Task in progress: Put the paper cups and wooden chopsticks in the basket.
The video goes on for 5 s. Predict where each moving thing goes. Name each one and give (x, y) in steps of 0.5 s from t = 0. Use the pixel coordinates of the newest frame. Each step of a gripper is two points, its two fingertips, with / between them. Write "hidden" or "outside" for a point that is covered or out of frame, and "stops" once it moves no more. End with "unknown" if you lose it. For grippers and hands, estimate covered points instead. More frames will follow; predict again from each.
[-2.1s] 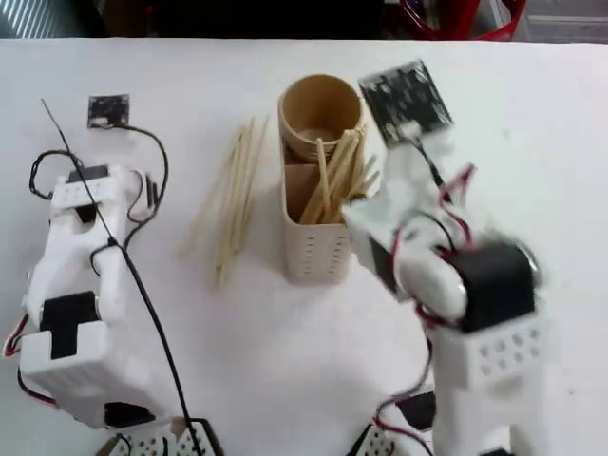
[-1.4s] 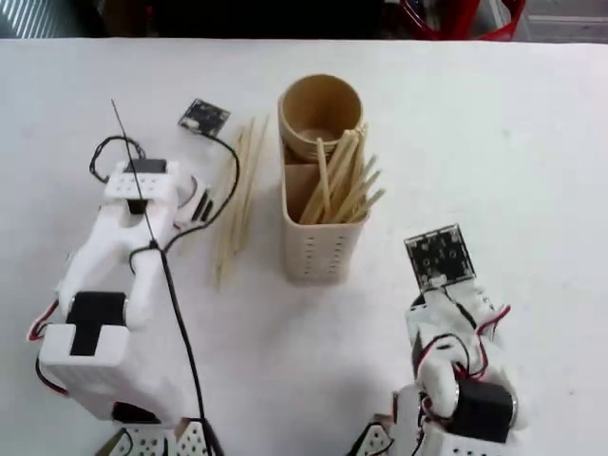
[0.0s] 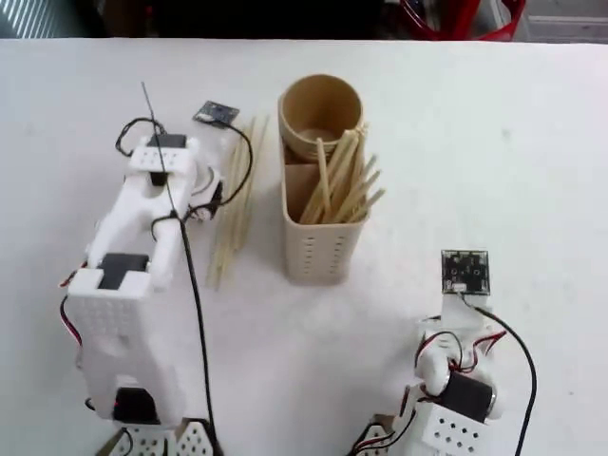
wooden chopstick: (205, 192) (160, 180) (249, 87) (323, 85) (348, 211) (346, 213) stops
left gripper: (200, 191)/(207, 193) (156, 180)/(163, 182) (234, 120)/(242, 123) (311, 119)/(320, 123) (317, 125)/(333, 137) (271, 152)/(289, 161) (224, 178)/(244, 185) (210, 192)/(230, 198) (215, 196)/(233, 202) (216, 198)/(232, 203) (214, 196)/(227, 200)

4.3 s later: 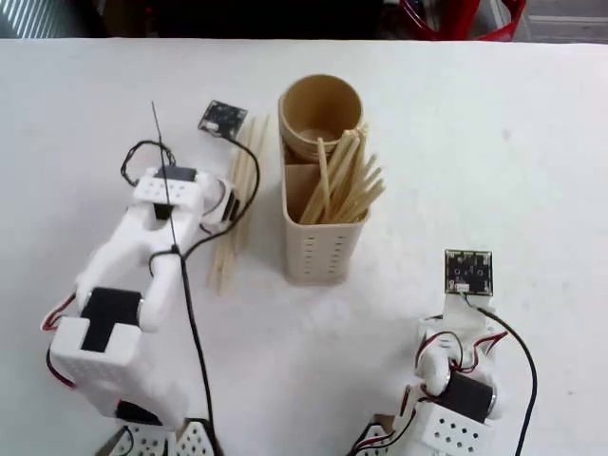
wooden chopstick: (229, 201) (223, 202) (213, 195) (203, 188) (275, 125) (336, 76) (348, 104) (335, 181) (331, 198) stops
wooden chopstick: (223, 209) (214, 208) (210, 209) (206, 209) hidden hidden (206, 209) stops
left gripper: (215, 198)/(233, 203) (218, 198)/(232, 202) (208, 194)/(219, 197) (199, 190)/(207, 192) (262, 139)/(271, 144) (315, 104)/(325, 111) (326, 122)/(337, 131) (311, 120)/(328, 133) (231, 125)/(250, 131) (200, 178)/(223, 184) (203, 193)/(224, 198)

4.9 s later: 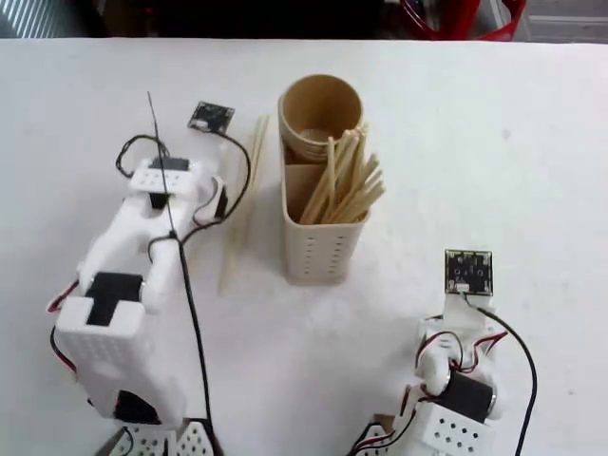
wooden chopstick: (206, 209) (206, 209) (199, 199) (199, 137) (273, 87) (369, 73) (374, 85) (344, 122) (313, 159) (289, 188) (289, 188)
left gripper: (204, 193)/(225, 199) (199, 192)/(219, 197) (196, 187)/(206, 190) (192, 154)/(201, 156) (260, 118)/(270, 122) (352, 98)/(362, 105) (349, 111)/(360, 118) (305, 134)/(320, 141) (262, 157)/(280, 163) (228, 176)/(248, 183) (233, 183)/(250, 189)

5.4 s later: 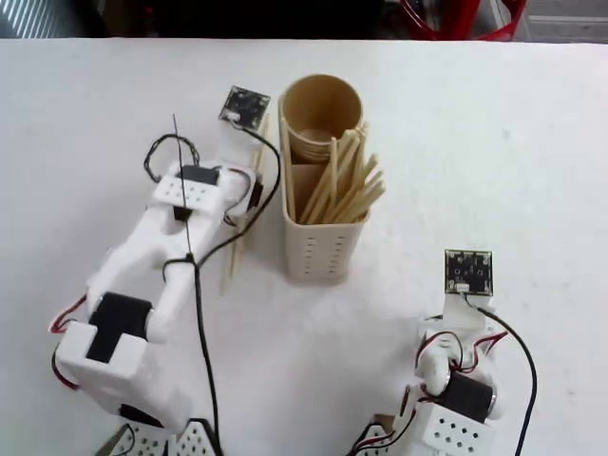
wooden chopstick: (247, 188) (240, 189) (234, 193) (228, 191) (222, 172) (278, 102) (344, 73) (391, 82) (396, 81) (366, 101) (333, 116)
wooden chopstick: (236, 214) (227, 214) (221, 213) (216, 212) stops
left gripper: (238, 184)/(257, 191) (226, 188)/(244, 194) (227, 189)/(239, 193) (225, 187)/(232, 190) (218, 172)/(226, 174) (269, 109)/(279, 114) (323, 98)/(333, 104) (353, 127)/(362, 134) (351, 132)/(360, 139) (326, 150)/(335, 157) (308, 157)/(317, 163)

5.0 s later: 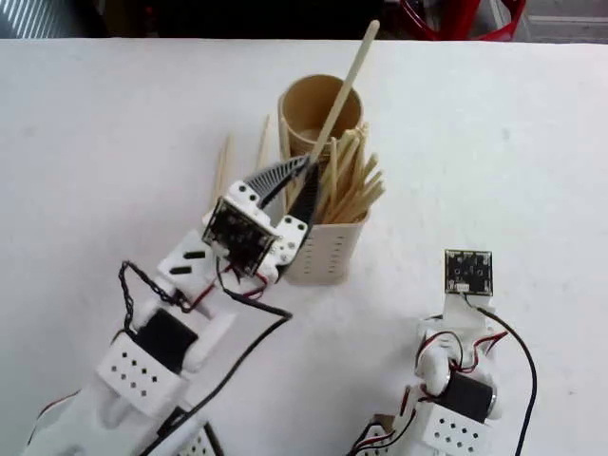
wooden chopstick: (333, 116) (324, 158) (328, 194) stops
wooden chopstick: (257, 181) (257, 181) (257, 181) (257, 181) (257, 181) (257, 181) (256, 181) (252, 183) (247, 189) (243, 199) (246, 209)
left gripper: (308, 157)/(317, 163) (304, 186)/(313, 193) (290, 170)/(315, 182) (178, 133)/(204, 136) (196, 175)/(222, 180) (226, 190)/(249, 198) (244, 197)/(265, 207) (240, 196)/(254, 202) (235, 203)/(243, 207) (227, 220)/(235, 224) (221, 205)/(237, 212)

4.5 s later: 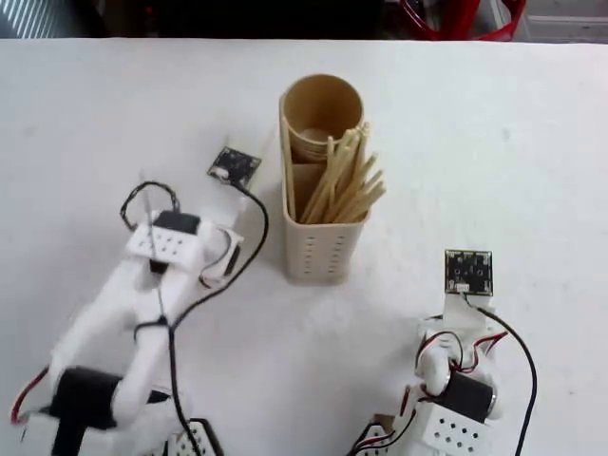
wooden chopstick: (215, 211) (215, 211) (215, 211) (215, 211) (215, 211) (215, 211) (212, 210) (248, 174) (310, 115) (355, 81) (374, 85)
left gripper: (227, 220)/(235, 224) (221, 205)/(237, 212) (237, 205)/(257, 215) (239, 199)/(259, 209) (230, 185)/(250, 194) (212, 186)/(233, 192) (211, 190)/(226, 194) (244, 164)/(255, 168) (298, 120)/(310, 127) (333, 100)/(346, 109) (343, 116)/(352, 124)

